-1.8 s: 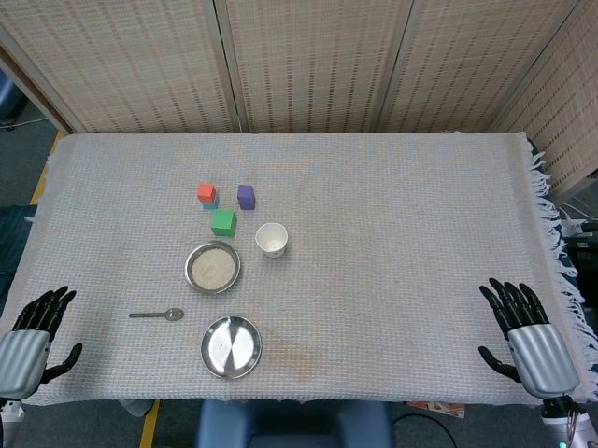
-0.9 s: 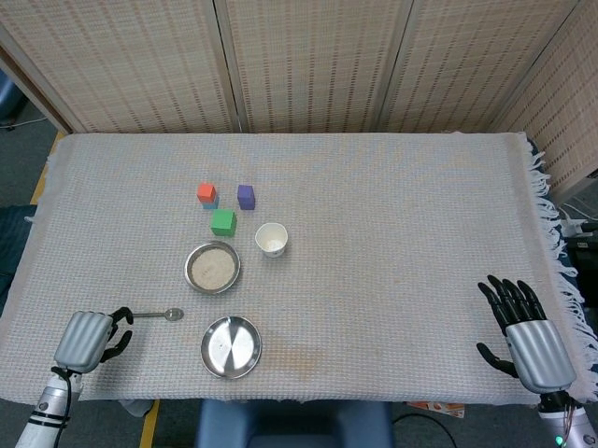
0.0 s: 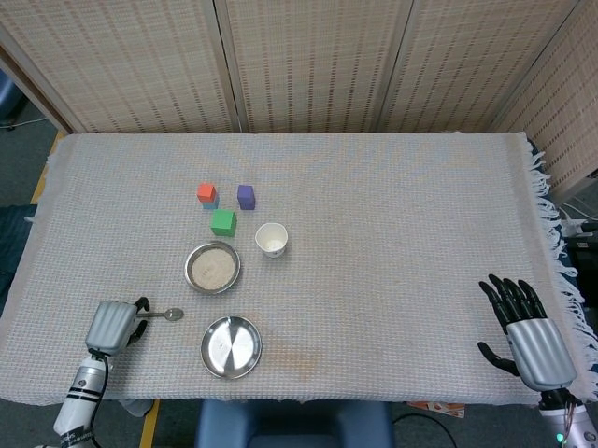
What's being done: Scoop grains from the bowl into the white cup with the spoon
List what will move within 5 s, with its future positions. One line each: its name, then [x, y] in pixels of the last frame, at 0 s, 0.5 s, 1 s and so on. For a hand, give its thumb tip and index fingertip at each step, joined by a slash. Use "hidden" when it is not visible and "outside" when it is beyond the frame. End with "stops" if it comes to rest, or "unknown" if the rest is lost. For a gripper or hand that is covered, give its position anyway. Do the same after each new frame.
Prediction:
metal spoon: [157, 315] [157, 315] [157, 316] [156, 318] [150, 314] [143, 303] [149, 284] [168, 268] [185, 264] [192, 257] [195, 254]
left hand: [145, 322]/[148, 309] [145, 320]/[147, 311] [145, 320]/[146, 312] [144, 321]/[144, 314] [137, 318]/[137, 311] [128, 308]/[128, 300] [134, 288]/[135, 279] [155, 271]/[157, 262] [175, 266]/[178, 258] [188, 259]/[192, 251] [191, 257]/[196, 248]
right hand: [479, 343]/[480, 283] [479, 343]/[480, 282] [479, 343]/[480, 282] [479, 343]/[479, 282] [477, 345]/[478, 283] [476, 347]/[477, 285] [474, 348]/[473, 287] [473, 350]/[472, 288] [473, 352]/[471, 291] [471, 356]/[467, 294] [469, 357]/[465, 296]

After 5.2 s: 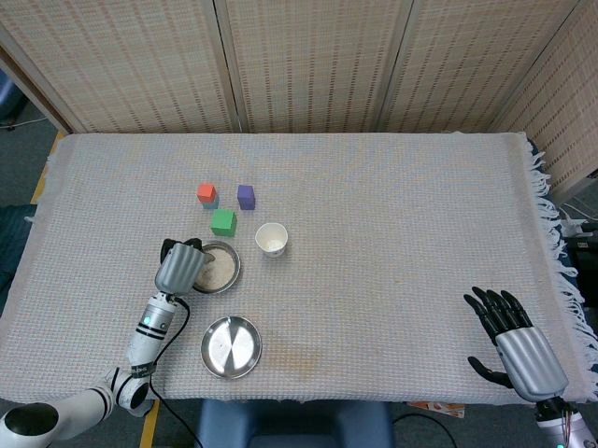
metal spoon: [195, 255] [202, 260] [196, 263] [193, 260] [192, 263] [207, 253] [226, 241] [238, 238] [243, 235] [250, 231] [254, 228]
left hand: [192, 258]/[196, 249] [200, 264]/[205, 256] [189, 265]/[193, 256] [180, 262]/[182, 254] [177, 266]/[178, 259] [191, 258]/[192, 250] [211, 246]/[211, 238] [224, 242]/[224, 234] [230, 239]/[231, 231] [239, 234]/[242, 225] [246, 230]/[250, 221]
right hand: [469, 357]/[464, 296] [470, 357]/[466, 296] [469, 357]/[465, 296] [469, 357]/[464, 295] [469, 357]/[465, 296] [469, 357]/[465, 295] [472, 357]/[470, 293] [475, 354]/[472, 291] [477, 353]/[475, 290] stops

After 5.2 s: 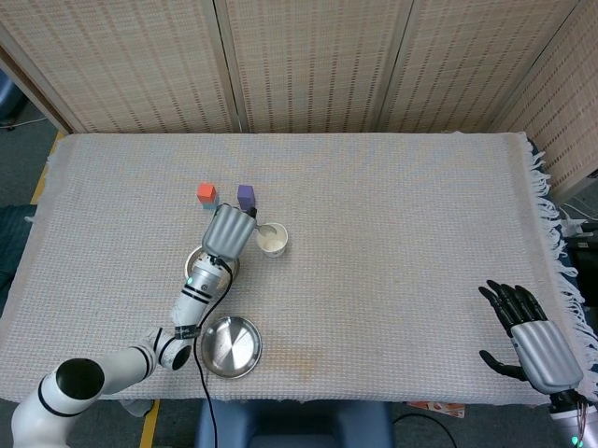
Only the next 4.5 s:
metal spoon: [254, 227] [256, 229] [255, 227] [251, 250] [250, 313] [247, 333] [235, 336] stops
left hand: [248, 229]/[252, 220] [254, 231]/[259, 224] [248, 229]/[252, 222] [235, 252]/[238, 244] [234, 314]/[236, 306] [231, 332]/[234, 324] [220, 335]/[224, 327] [218, 333]/[222, 323] [213, 326]/[223, 306] [205, 316]/[219, 287]
right hand: [481, 352]/[479, 287] [481, 353]/[479, 289] [479, 355]/[476, 291] [473, 360]/[468, 296] [465, 365]/[458, 301] stops

